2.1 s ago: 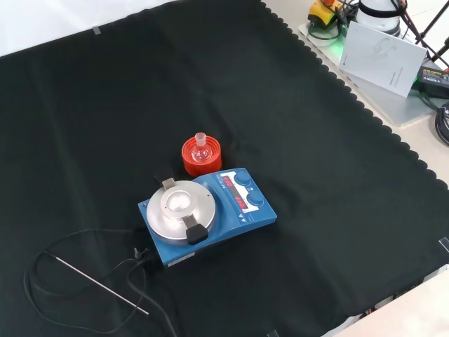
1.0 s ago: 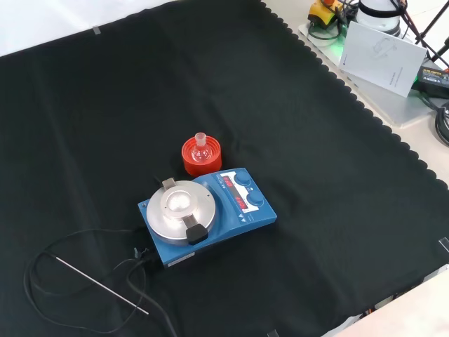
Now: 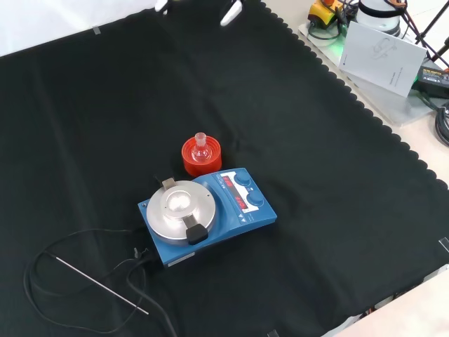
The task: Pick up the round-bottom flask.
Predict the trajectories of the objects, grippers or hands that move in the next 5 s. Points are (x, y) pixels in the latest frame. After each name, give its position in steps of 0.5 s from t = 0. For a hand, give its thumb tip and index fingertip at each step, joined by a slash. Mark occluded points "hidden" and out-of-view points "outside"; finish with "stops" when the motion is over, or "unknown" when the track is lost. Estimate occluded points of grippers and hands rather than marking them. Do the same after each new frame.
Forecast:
white robot hand: (222, 25)/(157, 11) (219, 43)/(155, 35) (215, 62)/(153, 60) (224, 88)/(167, 95) (230, 94)/(173, 104) (231, 103)/(175, 113) (232, 106)/(178, 116) (228, 108)/(175, 118) (222, 116)/(171, 126) (219, 124)/(168, 136) (210, 126)/(159, 134)

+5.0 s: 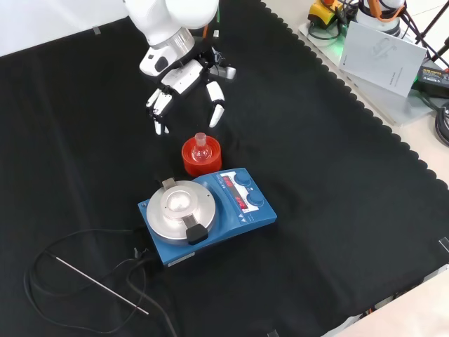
white robot hand: (210, 126)/(159, 134) (206, 128)/(155, 131) (215, 133)/(165, 139) (221, 136)/(172, 147) (228, 138)/(179, 151) (229, 136)/(180, 148) (229, 143)/(180, 157) (224, 142)/(177, 155) (221, 140)/(177, 153) (221, 141)/(181, 152) (219, 141)/(186, 151)

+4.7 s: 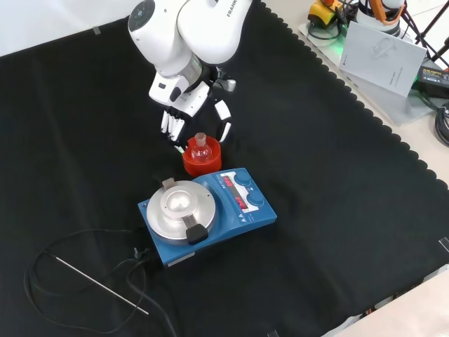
white robot hand: (220, 141)/(183, 152) (219, 141)/(188, 150) (217, 142)/(192, 148) (214, 141)/(193, 146) (213, 142)/(195, 147) (212, 145)/(196, 149) (211, 146)/(197, 150) (210, 145)/(196, 149) (208, 143)/(195, 148) (208, 141)/(195, 146) (208, 138)/(196, 142)

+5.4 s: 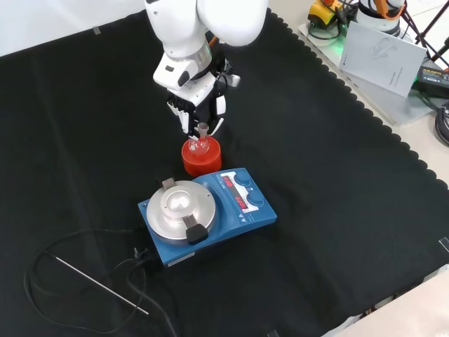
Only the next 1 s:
round-bottom glass flask: (200, 140) (201, 133) (203, 130)
white robot hand: (210, 135)/(198, 139) (211, 128)/(200, 132) (213, 125)/(202, 128)

